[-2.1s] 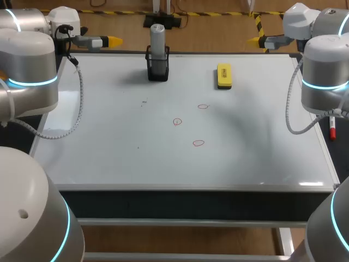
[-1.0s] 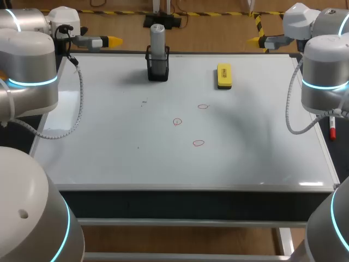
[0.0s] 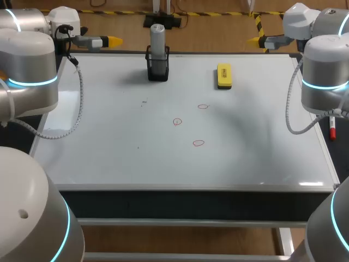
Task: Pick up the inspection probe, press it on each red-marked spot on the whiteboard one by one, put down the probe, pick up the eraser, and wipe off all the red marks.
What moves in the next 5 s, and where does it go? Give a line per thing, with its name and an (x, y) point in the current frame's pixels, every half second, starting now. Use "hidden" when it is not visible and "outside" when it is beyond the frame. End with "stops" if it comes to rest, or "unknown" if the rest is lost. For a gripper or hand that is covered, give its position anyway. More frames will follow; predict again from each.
robot's left gripper: (103, 34) (103, 34) (111, 32) (123, 34) (139, 35) (145, 34) (156, 34) (164, 37) (167, 37) (167, 39) (165, 35)

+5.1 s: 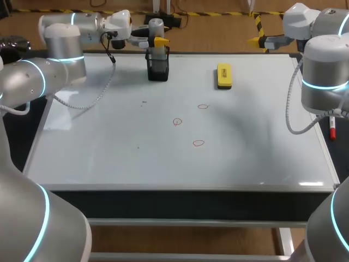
grey cylindrical inspection probe: (157, 45) (156, 37) (155, 29) (147, 26) (128, 33) (114, 41) (109, 51) (106, 57) stops
robot's left gripper: (165, 34) (164, 26) (163, 16) (159, 2) (135, 9) (118, 31) (113, 42) stops
robot's right gripper: (264, 29) (264, 29) (264, 29) (264, 29) (264, 29) (264, 29) (264, 29) (265, 34) (251, 32) (237, 31) (234, 30)

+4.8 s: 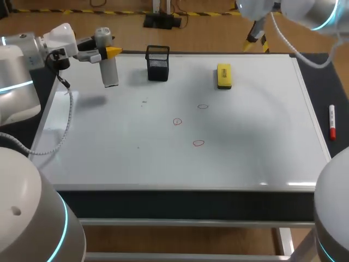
yellow whiteboard eraser: (224, 76) (224, 76) (224, 76) (224, 76) (224, 76) (224, 76) (224, 76) (227, 76) (231, 68) (250, 64) (272, 73)
robot's right gripper: (237, 30) (227, 40) (226, 53) (224, 61) (224, 69) (225, 73) (226, 74) (228, 74) (232, 66) (253, 60) (277, 70)

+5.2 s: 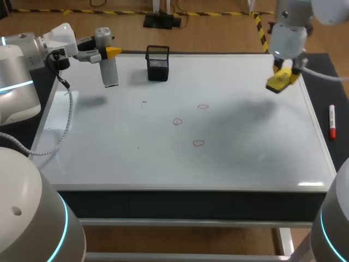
grey cylindrical inspection probe: (107, 57) (107, 57) (113, 59) (140, 72) (162, 83) (173, 92) (175, 98) (175, 97) (175, 96) (164, 89) (137, 77)
yellow whiteboard eraser: (281, 80) (289, 85) (295, 89) stops
robot's left gripper: (113, 43) (113, 43) (118, 41) (150, 62) (173, 70) (183, 83) (184, 87) (184, 86) (184, 86) (175, 75) (142, 57)
robot's right gripper: (286, 78) (299, 87) stops

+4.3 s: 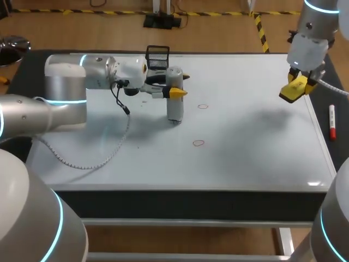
grey cylindrical inspection probe: (174, 94) (148, 81) (121, 69) (109, 67) (106, 67) stops
yellow whiteboard eraser: (295, 89) (295, 89) (295, 89) (295, 89) (278, 93) (238, 103) (205, 112) (171, 121) (169, 125) (177, 123) (187, 122)
robot's left gripper: (183, 83) (154, 63) (126, 54) (112, 53) stops
robot's right gripper: (300, 88) (300, 88) (300, 88) (300, 88) (288, 88) (233, 104) (190, 113) (172, 116) (168, 121) (177, 119) (189, 117)

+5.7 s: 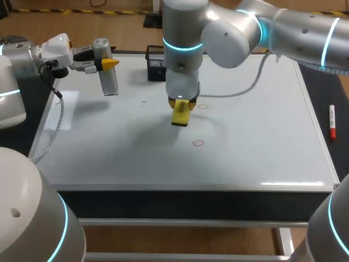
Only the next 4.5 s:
grey cylindrical inspection probe: (106, 67) (106, 67) (106, 67) (106, 67) (106, 67) (106, 67) (106, 67) (108, 67) (112, 68) (145, 76)
yellow whiteboard eraser: (182, 112) (172, 123) (171, 128) (180, 126) (196, 115) (228, 101) (268, 99) (287, 101) (292, 103) (292, 103)
robot's left gripper: (112, 53) (112, 53) (112, 53) (112, 53) (112, 53) (112, 53) (112, 53) (112, 53) (118, 55) (154, 65)
robot's right gripper: (184, 107) (172, 118) (172, 123) (181, 121) (195, 115) (229, 96) (277, 94) (297, 100) stops

